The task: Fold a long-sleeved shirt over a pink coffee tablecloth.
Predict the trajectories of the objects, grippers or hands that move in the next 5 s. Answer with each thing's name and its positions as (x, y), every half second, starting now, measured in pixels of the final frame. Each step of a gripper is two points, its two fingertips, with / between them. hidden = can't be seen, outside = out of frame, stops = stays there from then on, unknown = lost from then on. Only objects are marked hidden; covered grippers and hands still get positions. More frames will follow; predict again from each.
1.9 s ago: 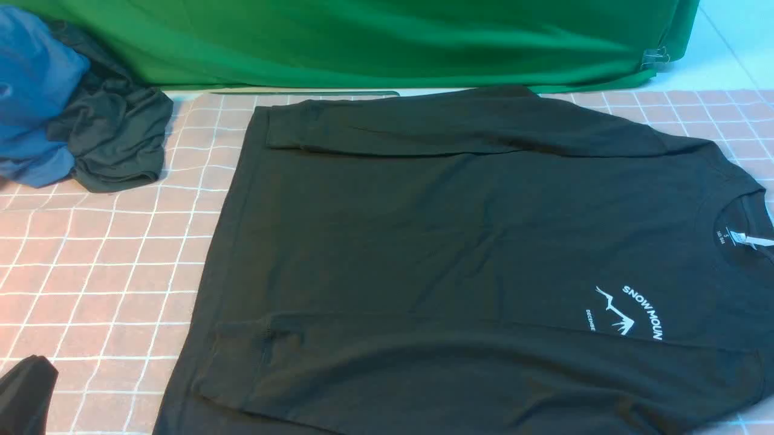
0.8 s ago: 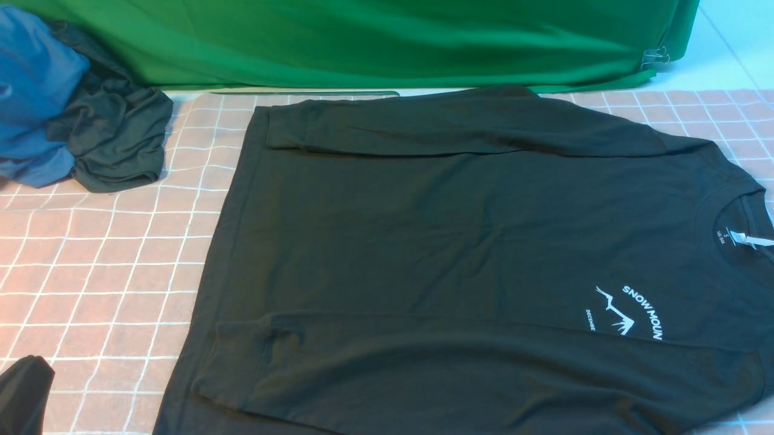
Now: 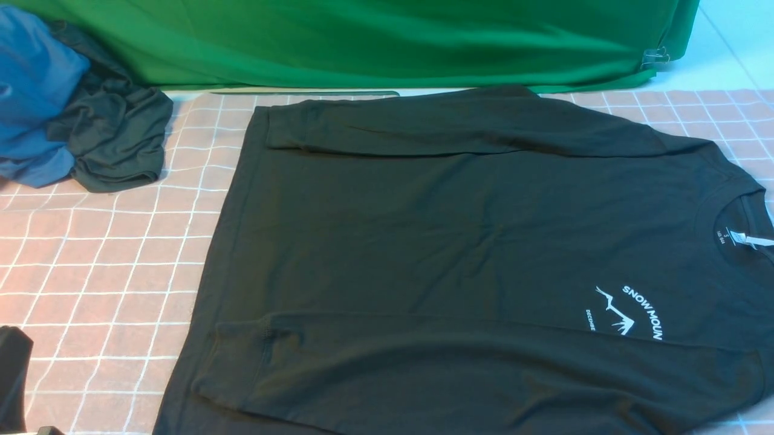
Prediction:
robot's left gripper: (5, 341)/(7, 341) outside outside (122, 288)/(124, 287) (222, 327)/(224, 327) (219, 311)/(241, 313) (212, 320)/(257, 326) (229, 330)/(234, 330) (234, 242)/(238, 243) (252, 194)/(256, 195) (253, 176)/(262, 180)
robot's right gripper: outside outside outside outside outside (768, 318)/(772, 316) (763, 308)/(767, 307) (760, 300)/(765, 298) (759, 299)/(764, 297) (757, 287)/(763, 285) (756, 287)/(764, 284)

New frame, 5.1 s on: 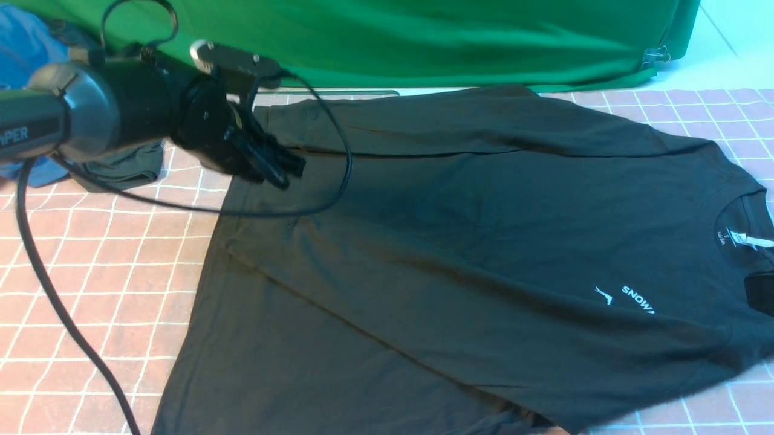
robot's left gripper: (249, 159)/(266, 164) (250, 98)/(255, 97) (266, 123)/(279, 118) (258, 139)/(287, 127) (269, 135)/(281, 132) (270, 114)/(272, 113) (254, 102)/(256, 102) (246, 124)/(248, 124) (266, 144)/(268, 143) (242, 206)/(244, 206) (234, 279)/(237, 279)

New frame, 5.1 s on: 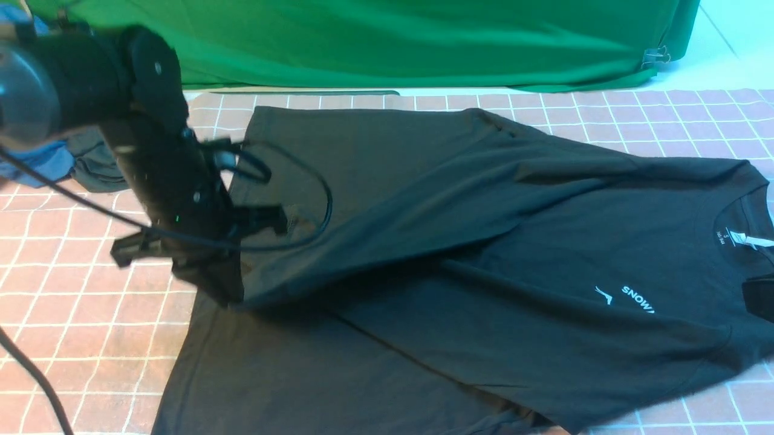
robot's left gripper: (230, 297)/(233, 297) (211, 300)/(238, 297) (211, 230)/(226, 230) (242, 184)/(272, 183) (249, 197)/(295, 198) (271, 200)/(273, 200) (267, 162)/(268, 162) (273, 130)/(274, 131) (254, 187)/(266, 188) (251, 202)/(288, 203) (273, 203)/(277, 203)
robot's right gripper: (753, 292)/(765, 287) (752, 292)/(766, 287) outside (766, 256)/outside stops

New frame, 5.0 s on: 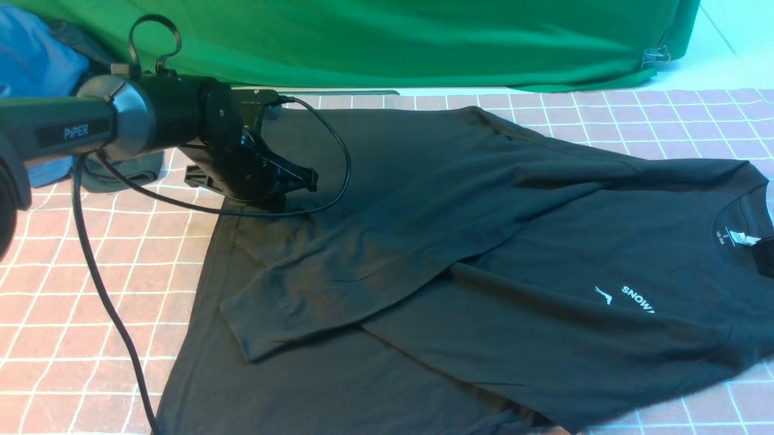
robot's left gripper: (273, 203)/(277, 204) (275, 144)/(279, 144) (276, 140)/(285, 141) (231, 129)/(250, 128) (181, 325)/(182, 324) (124, 420)/(175, 407) (141, 430)/(190, 418) (158, 419)/(162, 418) (152, 396)/(156, 395) stops
robot's right gripper: (765, 253)/outside (765, 253)/outside (764, 253)/outside outside (758, 268)/(762, 267) (737, 260)/(740, 259) (718, 265)/(722, 264) (743, 309)/(747, 308) (720, 338)/(759, 339) (664, 354)/(719, 356) (694, 353)/(698, 353)

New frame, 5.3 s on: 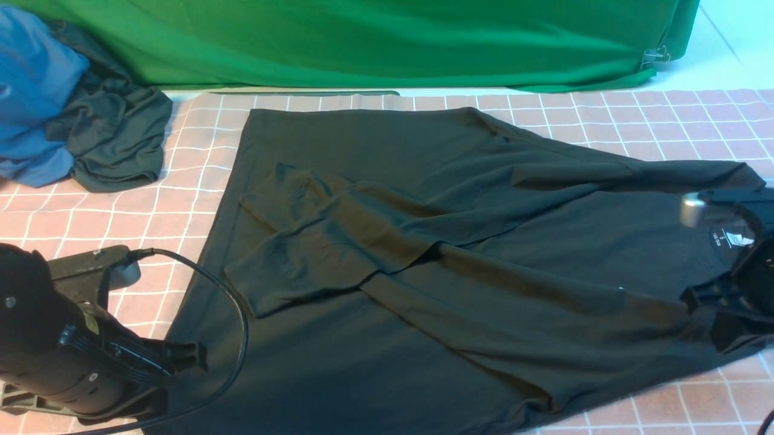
robot's right gripper: (716, 341)/(720, 341) (706, 283)/(749, 280) (662, 320)/(708, 310) (707, 322)/(713, 320) (724, 319)/(732, 315) (747, 324)/outside (704, 349)/(771, 341) (711, 364)/(771, 355) (620, 367)/(660, 330) (596, 413)/(620, 366) (599, 387)/(604, 378)

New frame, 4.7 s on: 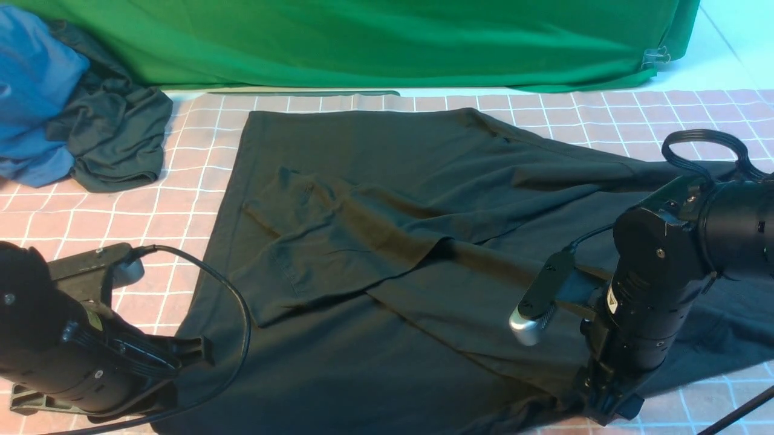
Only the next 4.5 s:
dark long-sleeved shirt: (458, 277) (464, 270) (475, 247) (482, 221) (486, 203) (481, 191) (481, 185) stops
robot's left gripper: (162, 399)/(165, 398) (165, 389)/(168, 388) (185, 293)/(189, 292) (225, 189)/(228, 188) (226, 131)/(229, 130) (247, 115)/(249, 114) (242, 101)/(244, 99) (241, 116)/(244, 114) (214, 106)/(241, 91) (322, 165)/(323, 165)
robot's right gripper: (590, 411)/(614, 365) (612, 390)/(615, 383) (632, 333)/(635, 327) (628, 263)/(632, 257) (601, 203)/(605, 199) (561, 152)/(565, 148) (563, 137)/(568, 134) (552, 138)/(563, 130) (552, 101)/(564, 95) (484, 169)/(486, 168)

